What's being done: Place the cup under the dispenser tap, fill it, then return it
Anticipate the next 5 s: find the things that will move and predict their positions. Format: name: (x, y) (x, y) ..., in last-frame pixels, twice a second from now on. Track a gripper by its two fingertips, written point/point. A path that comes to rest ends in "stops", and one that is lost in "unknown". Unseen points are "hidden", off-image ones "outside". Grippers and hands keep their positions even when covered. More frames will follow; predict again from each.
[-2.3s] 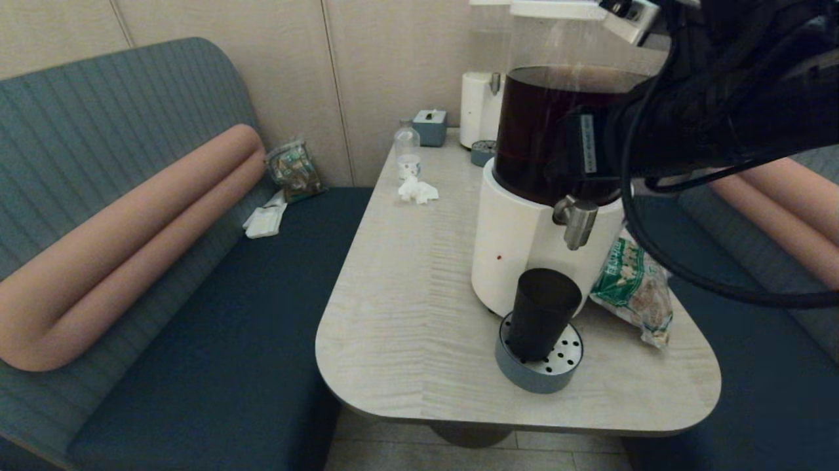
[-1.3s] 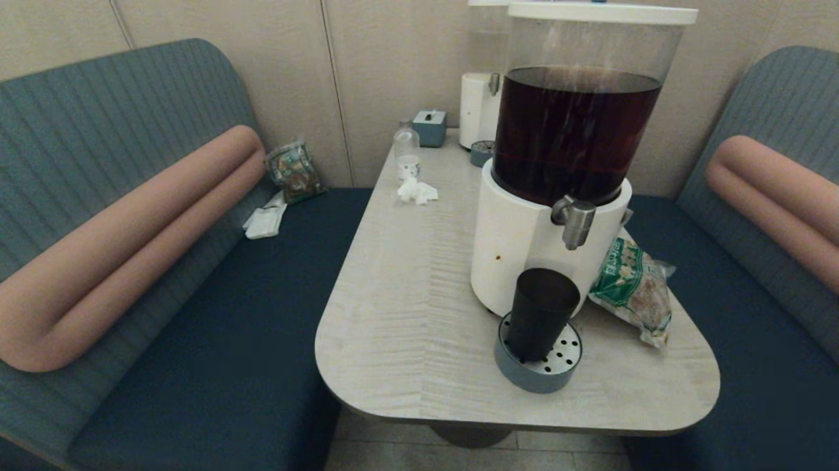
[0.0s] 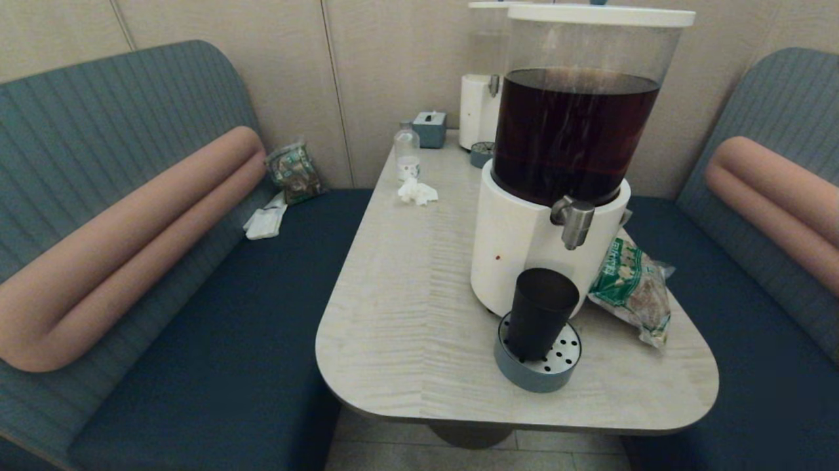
robot's left gripper: outside outside outside outside outside outside (176, 185)/(176, 186) (257, 246)/(262, 273) (325, 254)/(336, 302) (417, 265)/(435, 316) (463, 278)/(488, 331)

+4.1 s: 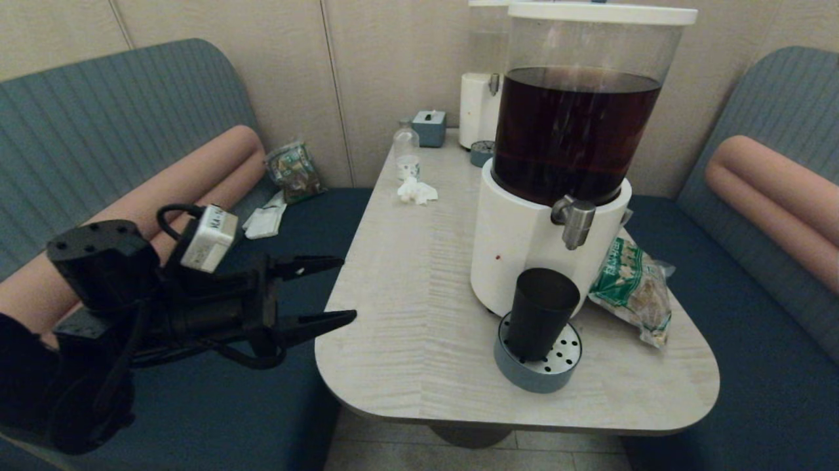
robot's left gripper: (339, 258)/(350, 307) (426, 265)/(445, 317) (468, 278)/(494, 331) (494, 289)/(524, 342) (504, 291)/(534, 342) (507, 292)/(537, 341) (514, 291)/(545, 339) (519, 291)/(552, 339) (519, 288)/(554, 333) (519, 285)/(555, 328) (521, 290)/(547, 320)

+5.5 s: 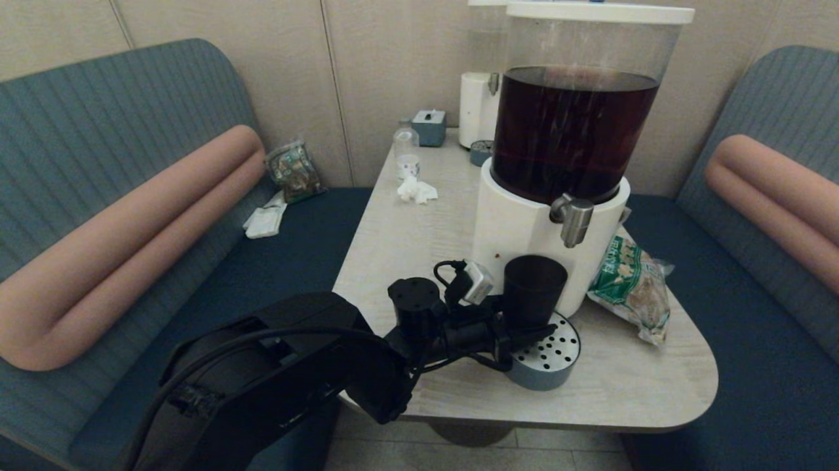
black cup: (531, 300) (528, 309) (519, 293) (462, 261) (367, 218) (366, 233) (365, 247) stops
robot's left gripper: (526, 296)/(549, 322) (523, 304)/(546, 331) (516, 292)/(541, 320) (465, 262)/(488, 286) (375, 221)/(396, 236) (361, 220)/(380, 232) (369, 247)/(386, 258) (371, 250)/(388, 261) (368, 247)/(392, 261) (362, 251)/(390, 268) (343, 249)/(374, 265)

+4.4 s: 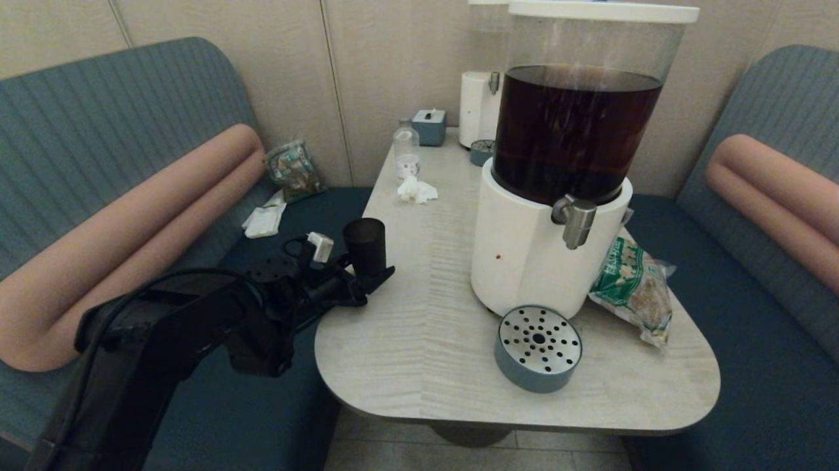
robot's left gripper: (364, 249)/(391, 265) (347, 251)/(377, 267) (330, 254)/(361, 269) (316, 277)/(345, 298) (296, 272)/(302, 279) (171, 174)/(172, 175) outside outside outside outside outside

